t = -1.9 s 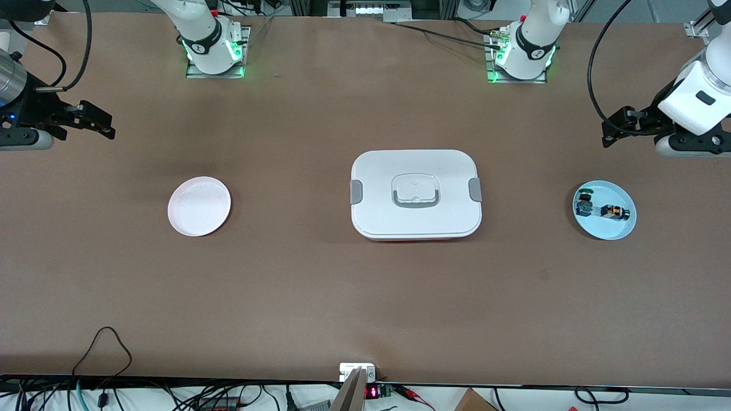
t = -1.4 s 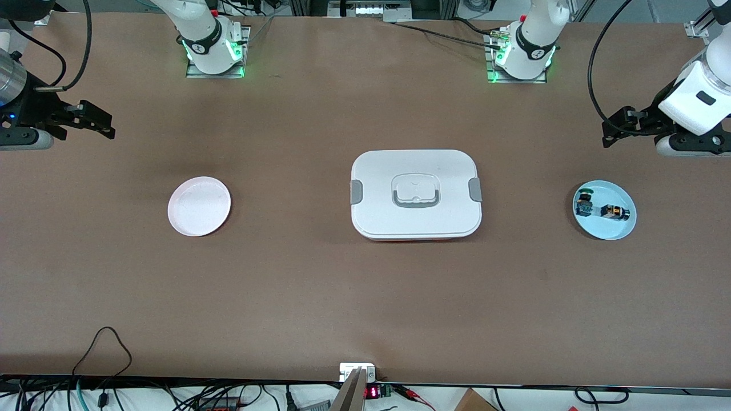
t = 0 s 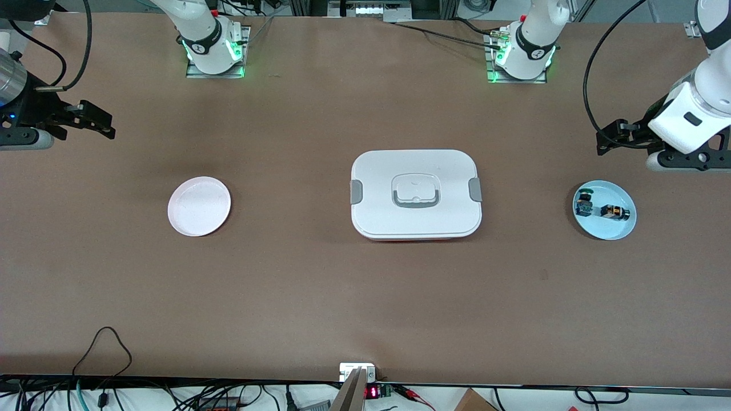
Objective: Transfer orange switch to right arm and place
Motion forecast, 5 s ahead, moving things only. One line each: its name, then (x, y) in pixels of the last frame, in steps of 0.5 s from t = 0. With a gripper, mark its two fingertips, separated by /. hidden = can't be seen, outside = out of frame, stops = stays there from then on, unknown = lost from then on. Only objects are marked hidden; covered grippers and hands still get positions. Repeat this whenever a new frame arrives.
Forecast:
robot's left gripper: (600, 151)/(646, 152) (615, 165)/(658, 162) (647, 182)/(686, 177) (637, 210)/(671, 211) (622, 218)/(654, 223) (608, 212)/(638, 218) (607, 210)/(636, 216) (603, 209)/(631, 215) (603, 210)/(626, 215) (611, 216)/(633, 222) (617, 211)/(639, 220)

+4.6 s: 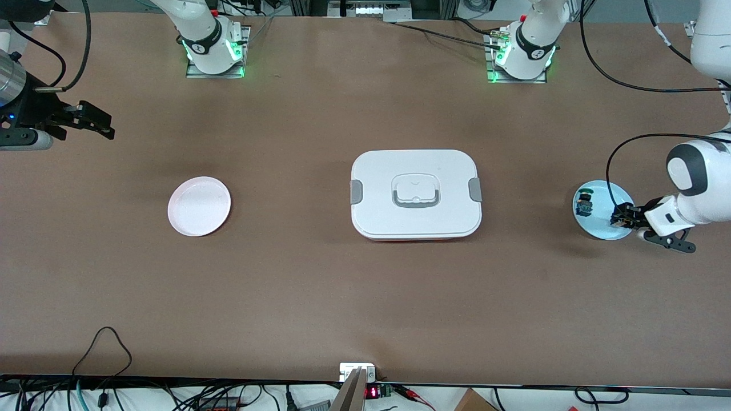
orange and black switch: (623, 218) (623, 211) (584, 195) (543, 180) (492, 168) (438, 158) (393, 151) (378, 154) (365, 156) stops
robot's left gripper: (614, 218)/(636, 225) (614, 207)/(636, 217) (581, 187)/(598, 200) (538, 169)/(545, 190) (496, 145)/(489, 174) (459, 134)/(450, 166) (386, 133)/(384, 166) (364, 140)/(364, 171) stops
robot's right gripper: (65, 135)/(109, 135) (65, 135)/(109, 135) (65, 136)/(110, 135) (65, 136)/(110, 135) (63, 137)/(107, 136) (73, 139)/(115, 138) (135, 142)/(164, 135) (207, 141)/(219, 129) (257, 140)/(261, 127) (291, 149)/(292, 138) (331, 163)/(329, 157)

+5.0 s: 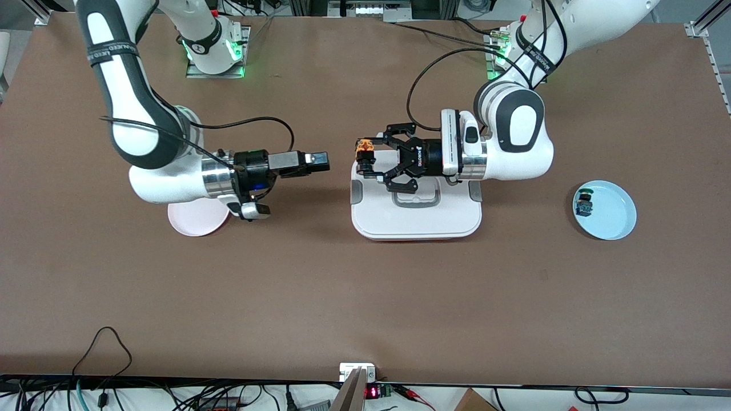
robot's left gripper: (363, 143)/(363, 174) (363, 144)/(363, 174) (363, 144)/(363, 174) (363, 144)/(363, 174) (363, 144)/(363, 174) (363, 144)/(363, 174) (363, 144)/(363, 174) (363, 144)/(362, 174) (364, 137)/(364, 177) (366, 134)/(365, 175) (377, 133)/(374, 175)
robot's right gripper: (328, 163)/(327, 156) (347, 162)/(347, 156) (352, 163)/(349, 156) (359, 161)/(358, 154) (366, 158)/(366, 148) (365, 160)/(367, 145) (369, 158)/(371, 144) (374, 154)/(374, 147) (374, 154)/(375, 147) (373, 155)/(374, 148) (366, 160)/(366, 153)

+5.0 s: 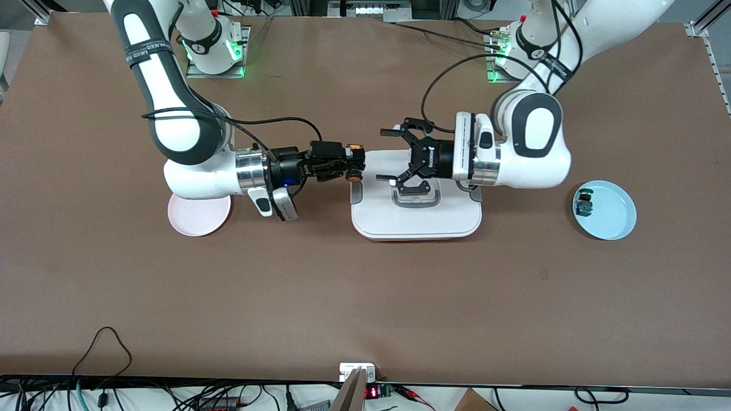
orange and black switch: (354, 163) (319, 163) (285, 163) (248, 172) (209, 184) (186, 201) (189, 205) (195, 205) stops
robot's left gripper: (379, 134)/(376, 175) (410, 128)/(402, 170) (467, 114)/(460, 155) (510, 110)/(519, 149) (543, 132)/(573, 160) (575, 146)/(621, 158) (612, 158)/(661, 156) (616, 145)/(665, 141) (613, 145)/(662, 142) stops
robot's right gripper: (365, 160)/(365, 153) (341, 160)/(341, 152) (296, 160)/(296, 152) (254, 168)/(258, 160) (203, 183)/(210, 173) (178, 211)/(182, 199) (185, 217)/(186, 205) (190, 214)/(190, 204) (197, 211)/(197, 201) (192, 215)/(192, 197) (181, 222)/(183, 194)

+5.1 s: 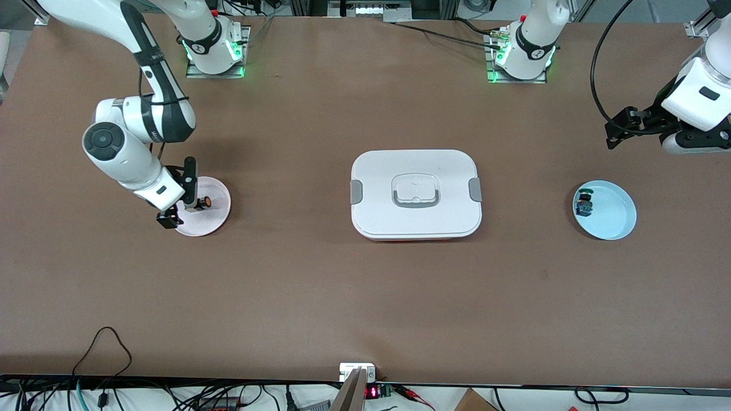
robot's right gripper: (177, 222)/(179, 193) (155, 225)/(163, 191) (137, 230)/(156, 195) (134, 216)/(167, 189) (135, 183)/(173, 167) (112, 172)/(153, 169) (62, 169)/(105, 172) (53, 166)/(96, 167) (48, 154)/(92, 157) (49, 152)/(94, 154) (54, 148)/(99, 149)

